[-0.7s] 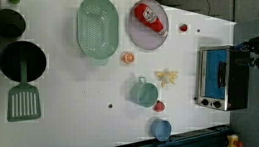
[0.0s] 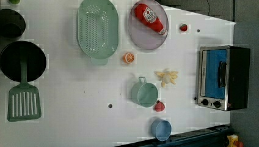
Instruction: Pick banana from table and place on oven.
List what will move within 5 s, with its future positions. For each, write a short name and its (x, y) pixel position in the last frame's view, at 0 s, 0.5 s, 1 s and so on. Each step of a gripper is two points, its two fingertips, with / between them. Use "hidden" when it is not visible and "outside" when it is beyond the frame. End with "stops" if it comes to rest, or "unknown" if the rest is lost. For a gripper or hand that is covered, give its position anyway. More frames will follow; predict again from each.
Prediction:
peeled banana plush toy: (167, 78) (167, 78) (167, 78) (167, 78) (165, 81) (169, 80) (185, 71) (221, 65) (250, 65) (248, 75) (241, 80)
black robot gripper: outside (207, 69)/(219, 84) (187, 72)/(198, 86) (172, 71)/(182, 83) (165, 77)/(172, 85) (165, 78)/(172, 83) (181, 69)/(188, 75) (217, 63)/(226, 71) (247, 63)/(255, 72) (246, 73)/(253, 81) (237, 77)/(243, 85)

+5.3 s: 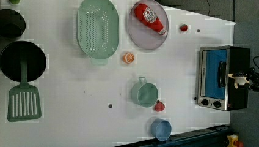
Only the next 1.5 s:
black robot gripper: (233, 76)/(239, 85) (239, 74)/(249, 86) (241, 65)/(252, 79) (242, 55)/(255, 71)

